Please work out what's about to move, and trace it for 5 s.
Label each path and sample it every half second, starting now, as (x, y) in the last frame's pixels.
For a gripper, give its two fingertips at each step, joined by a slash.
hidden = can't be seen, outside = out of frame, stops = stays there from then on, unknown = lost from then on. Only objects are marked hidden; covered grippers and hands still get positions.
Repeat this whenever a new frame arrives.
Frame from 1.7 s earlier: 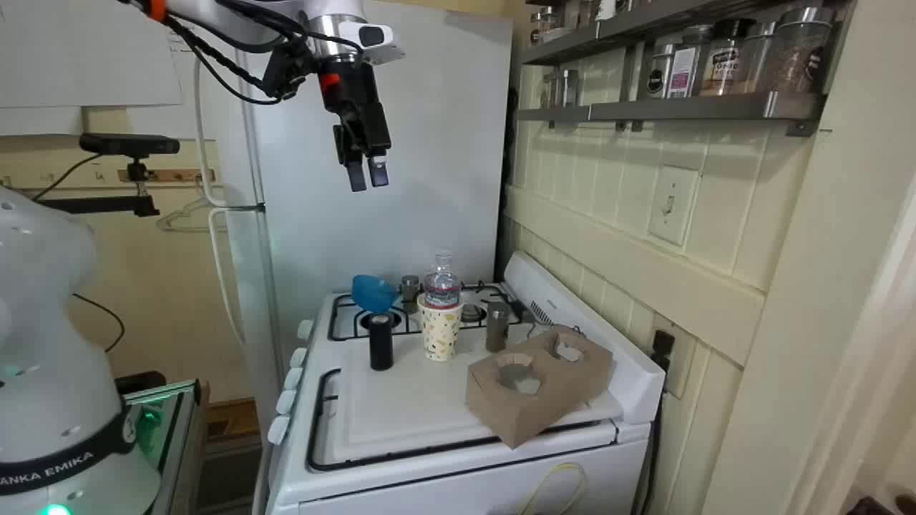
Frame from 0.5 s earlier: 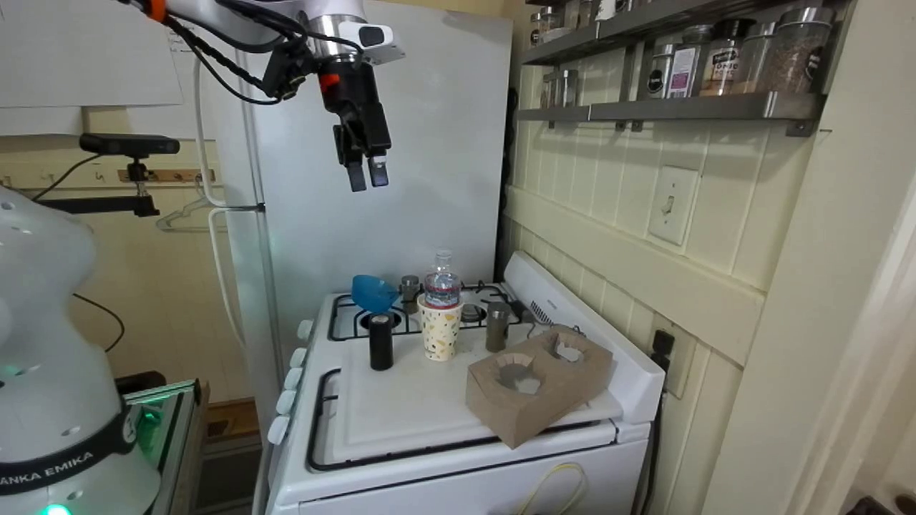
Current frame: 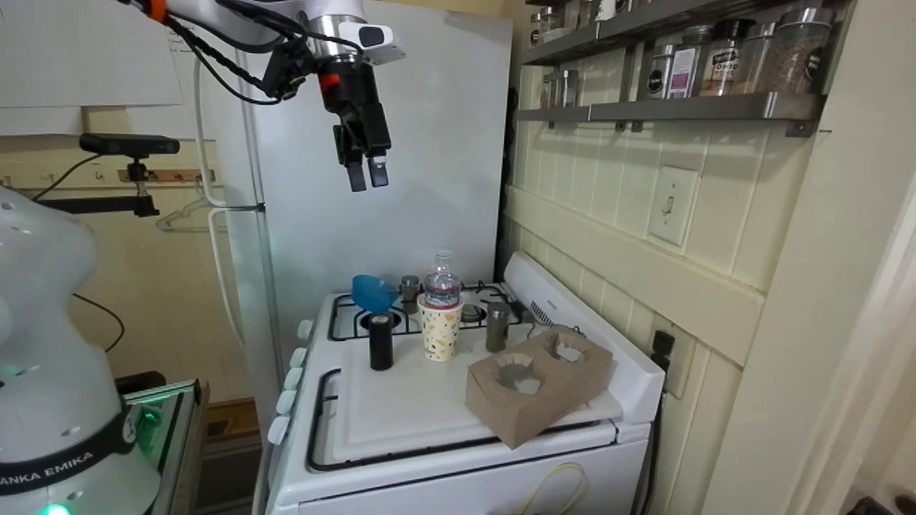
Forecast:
gripper: (382, 187)/(362, 192) (382, 187)/(362, 192) (378, 202)/(357, 204) (370, 211)/(357, 211) (360, 228)/(354, 225) (344, 270)/(349, 259) (326, 286)/(344, 275) (341, 287)/(348, 278) (393, 266)/(385, 257) (383, 286)/(375, 276) (381, 311)/(372, 297)

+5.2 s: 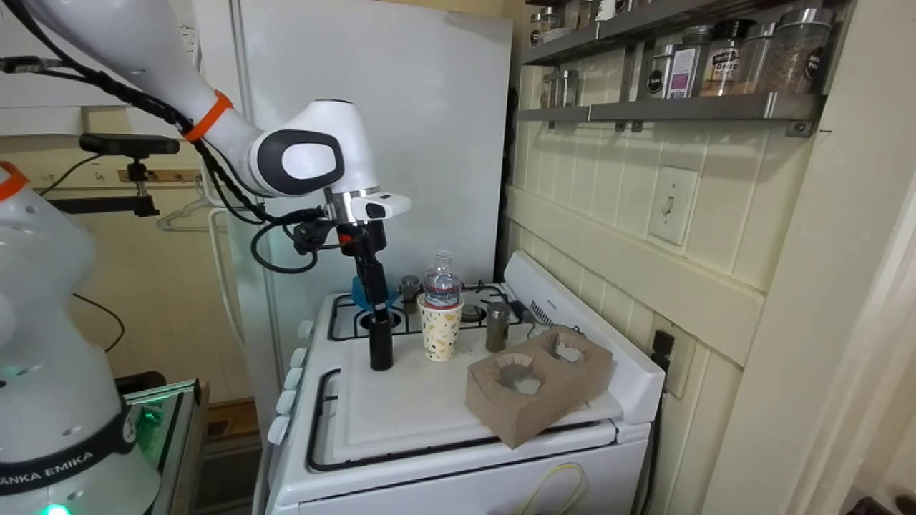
black cylindrical bottle: (381, 342) (381, 342) (381, 340) (383, 338) (382, 335) (389, 334) (404, 335) (422, 335) (440, 335) (461, 327) (467, 332)
gripper: (384, 321)/(374, 304) (391, 339)/(380, 318) (387, 347)/(379, 333) (387, 346)/(382, 335) (381, 341)/(379, 330) (402, 339)/(396, 329) (406, 344)/(398, 333) (434, 362)/(420, 349) (452, 342)/(434, 330) (474, 332)/(453, 324) (481, 337)/(461, 329)

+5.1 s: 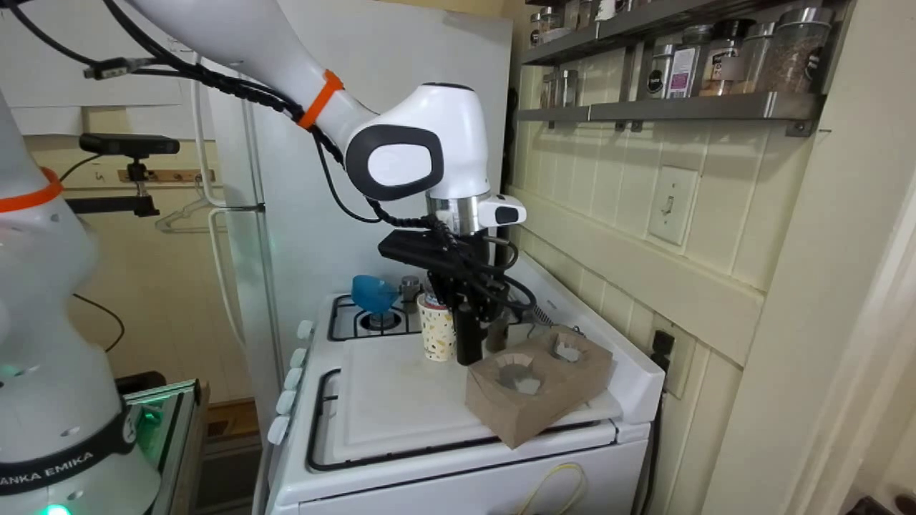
black cylindrical bottle: (468, 333) (463, 333) (459, 341) (457, 352) (457, 360) stops
gripper: (481, 338)/(461, 331) (475, 340)/(458, 331) (469, 348)/(453, 339) (468, 359)/(453, 348) (470, 367)/(454, 355) (478, 368)/(447, 344) (484, 347)/(450, 325) (469, 322)/(432, 306) (455, 305)/(422, 293) (458, 301)/(428, 287) (475, 277)/(443, 266)

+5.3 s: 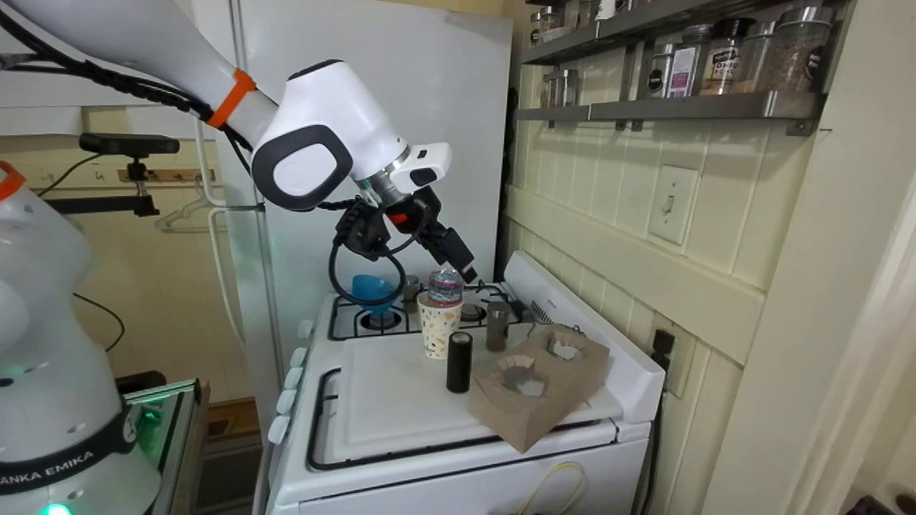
gripper: (471, 279)/(444, 263) (465, 298)/(447, 275) (445, 297)/(416, 285) (439, 282)/(412, 273) (439, 284)/(413, 273) (423, 279)/(415, 264) (397, 281)/(409, 263) (377, 274)/(393, 264) (373, 267)/(389, 258) (407, 247)/(412, 230) (401, 281)/(410, 260)

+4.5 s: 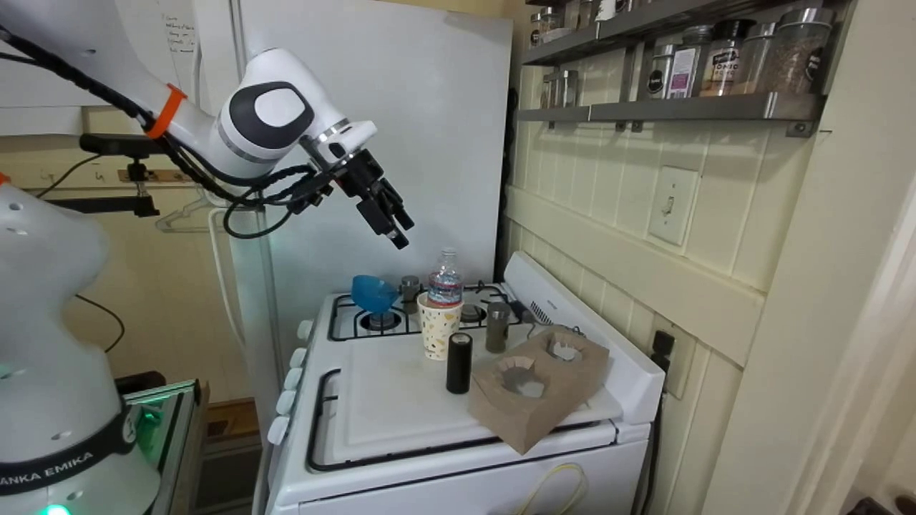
gripper: (406, 246)/(410, 229) (403, 280)/(412, 257) (358, 294)/(369, 278) (367, 285)/(378, 272) (369, 285)/(380, 273) (373, 292)/(392, 278) (365, 314)/(391, 298) (354, 343)/(388, 328) (349, 355)/(386, 341) (369, 352)/(406, 337) (393, 377)/(423, 354)

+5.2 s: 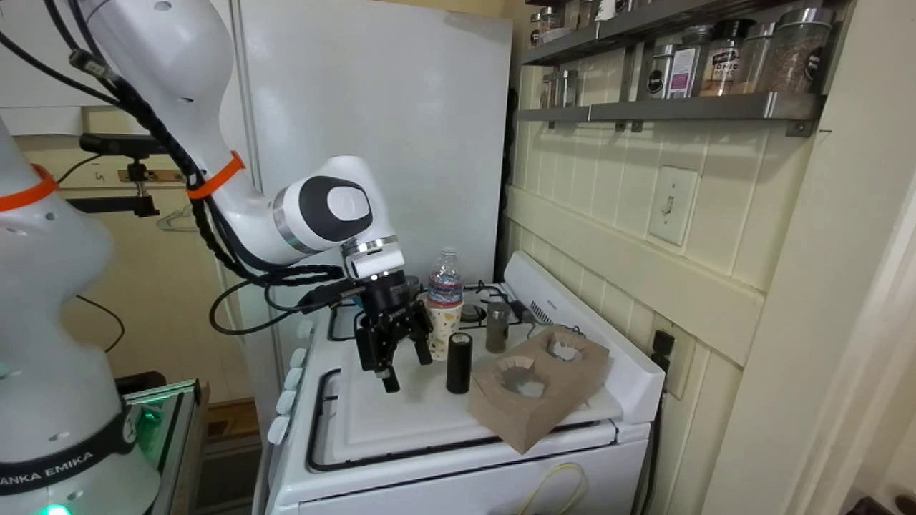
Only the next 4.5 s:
black cylindrical bottle: (458, 363) (458, 363) (458, 363) (460, 361) (461, 360) (461, 360) (462, 360) (460, 361) (447, 372) (431, 388)
gripper: (397, 389)/(426, 364) (400, 405)/(427, 378) (403, 406)/(430, 379) (425, 388)/(444, 362) (428, 390)/(443, 366) (442, 388)/(452, 366) (457, 387)/(462, 369) (462, 385)/(465, 375) (445, 393)/(449, 381) (419, 418)/(427, 404)

